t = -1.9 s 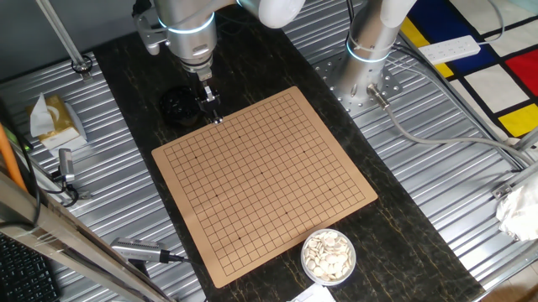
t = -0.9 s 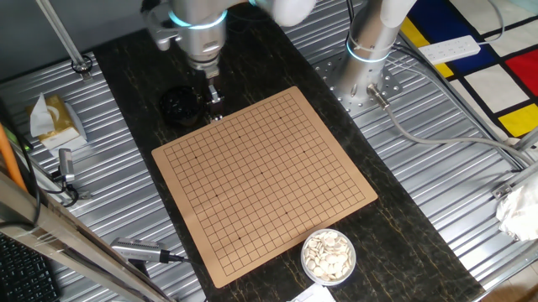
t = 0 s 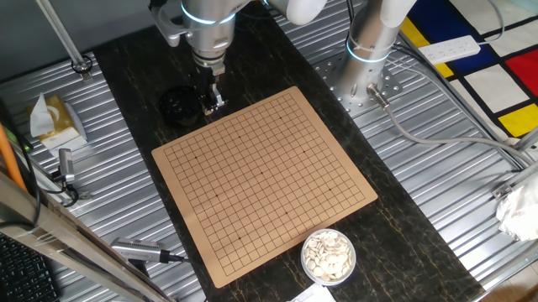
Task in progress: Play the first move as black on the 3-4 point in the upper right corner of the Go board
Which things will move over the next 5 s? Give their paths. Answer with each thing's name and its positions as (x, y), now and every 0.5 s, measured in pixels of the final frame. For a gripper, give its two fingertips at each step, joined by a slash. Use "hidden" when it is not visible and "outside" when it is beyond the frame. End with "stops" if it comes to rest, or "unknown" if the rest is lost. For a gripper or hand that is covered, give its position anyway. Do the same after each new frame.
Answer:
gripper: (208, 112)/(208, 112) (207, 112)/(207, 112) (208, 112)/(208, 112) (208, 112)/(208, 112) (208, 112)/(208, 112) (208, 112)/(208, 112) (208, 112)/(208, 112) (207, 112)/(207, 112) (207, 113)/(207, 113) (203, 107)/(203, 107) (194, 105)/(194, 105)

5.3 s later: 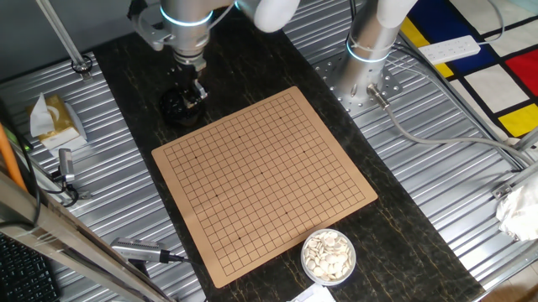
gripper: (191, 105)/(191, 105) (188, 101)/(188, 101) (188, 100)/(188, 100) (190, 97)/(190, 97) (188, 99)/(185, 96) (184, 100)/(179, 96) (183, 98)/(178, 94) (181, 99)/(176, 94) (187, 94)/(181, 91) (183, 98)/(166, 88) (180, 99)/(161, 88)

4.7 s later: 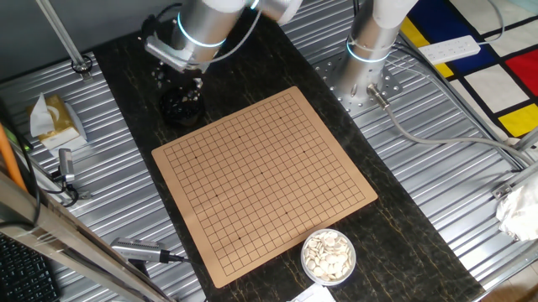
gripper: (182, 99)/(163, 88) (181, 98)/(162, 87) (179, 99)/(160, 88) (179, 101)/(159, 87) (183, 103)/(155, 82) (182, 101)/(158, 85) (181, 101)/(161, 87) (178, 105)/(168, 96) (184, 107)/(168, 94) (185, 101)/(175, 93) (185, 102)/(175, 94)

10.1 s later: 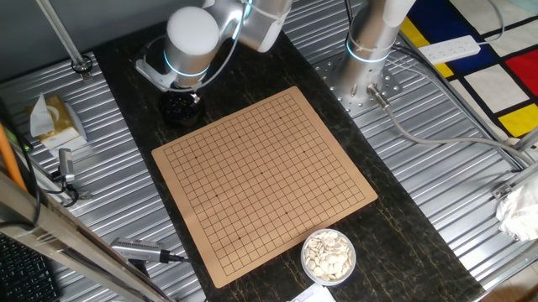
gripper: (181, 102)/(176, 98) (182, 102)/(176, 98) (181, 102)/(176, 98) (181, 102)/(176, 98) (181, 103)/(176, 100) (178, 102)/(178, 102) (178, 100)/(178, 100) (182, 102)/(177, 99) (185, 101)/(174, 93) (191, 90)/(185, 86) (188, 103)/(183, 99)

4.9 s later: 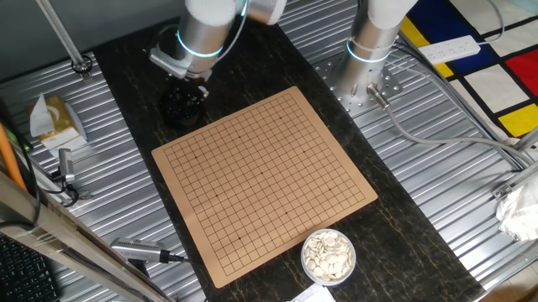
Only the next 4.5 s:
gripper: (189, 102)/(183, 99) (183, 101)/(177, 98) (183, 94)/(175, 89) (174, 102)/(162, 94) (187, 105)/(174, 99) (165, 110)/(153, 102) (164, 115)/(152, 107) (164, 111)/(152, 103) (166, 112)/(154, 104) (170, 108)/(158, 101)

